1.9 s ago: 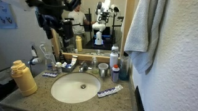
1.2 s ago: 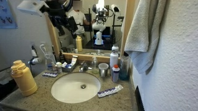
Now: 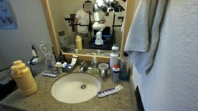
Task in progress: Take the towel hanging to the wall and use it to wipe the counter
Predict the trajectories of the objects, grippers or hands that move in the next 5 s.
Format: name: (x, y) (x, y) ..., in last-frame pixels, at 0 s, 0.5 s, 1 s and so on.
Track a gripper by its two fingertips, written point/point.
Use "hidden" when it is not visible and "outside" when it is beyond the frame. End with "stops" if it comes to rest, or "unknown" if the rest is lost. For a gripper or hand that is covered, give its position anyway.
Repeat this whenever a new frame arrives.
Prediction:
grey towel: (145, 29) (144, 28) (138, 26) (131, 23) (122, 21) (98, 27) (75, 32) (56, 38) (52, 42) (52, 43) (49, 45)
gripper: outside outside outside outside outside outside (78, 16)/(77, 16) (60, 25)/(59, 25) (52, 28)/(50, 28) (52, 27)/(50, 26) (47, 28)/(46, 27)

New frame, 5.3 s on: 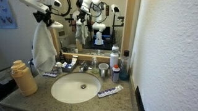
grey towel: (45, 47) (55, 68) (55, 77) (54, 86) (53, 94) (54, 95) (56, 96) (58, 98) (61, 101) (61, 102) (57, 103)
gripper: (45, 30)/(44, 30) (56, 49)/(54, 48) (55, 74)/(54, 73) (59, 73)/(58, 72) (53, 82)/(52, 82) (55, 91)/(54, 90) (62, 87)/(61, 86) (64, 88)/(63, 87) (74, 98)/(73, 97) (73, 109)/(73, 108) outside

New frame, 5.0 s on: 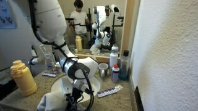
grey towel: (57, 103) (52, 102) (46, 101) (47, 101) (49, 103) (49, 104) (48, 104) (46, 102) (44, 99) (44, 97) (50, 98)
gripper: outside outside outside outside outside outside outside outside (56, 99)/(55, 98) (57, 100)/(56, 99) (62, 105)/(62, 104)

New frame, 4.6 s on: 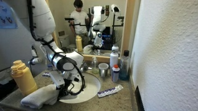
grey towel: (44, 97) (51, 99) (58, 101) (54, 100) (50, 100) (50, 99) (51, 100) (54, 100) (58, 93) (66, 77) (69, 61)
gripper: (57, 100)/(57, 99) (64, 107)/(64, 105) (75, 108)/(75, 106) outside/(62, 110) outside/(51, 110) outside/(50, 110) outside outside/(64, 110) (69, 94)/(69, 93) (74, 68)/(73, 67) (75, 48)/(75, 48)

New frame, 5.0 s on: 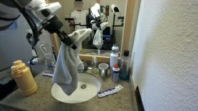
grey towel: (69, 61) (81, 41) (84, 37) (87, 34) (92, 31) (104, 27) (117, 23) (127, 20) (131, 20) (132, 20) (134, 21)
gripper: (75, 48)/(75, 48) (86, 28)/(86, 27) (89, 13)/(88, 13) (91, 12)/(91, 12) outside outside outside outside outside outside outside

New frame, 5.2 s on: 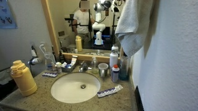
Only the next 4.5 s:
grey towel: (134, 20) (136, 22) (136, 23) (136, 24) (137, 25) (139, 28) (141, 30) stops

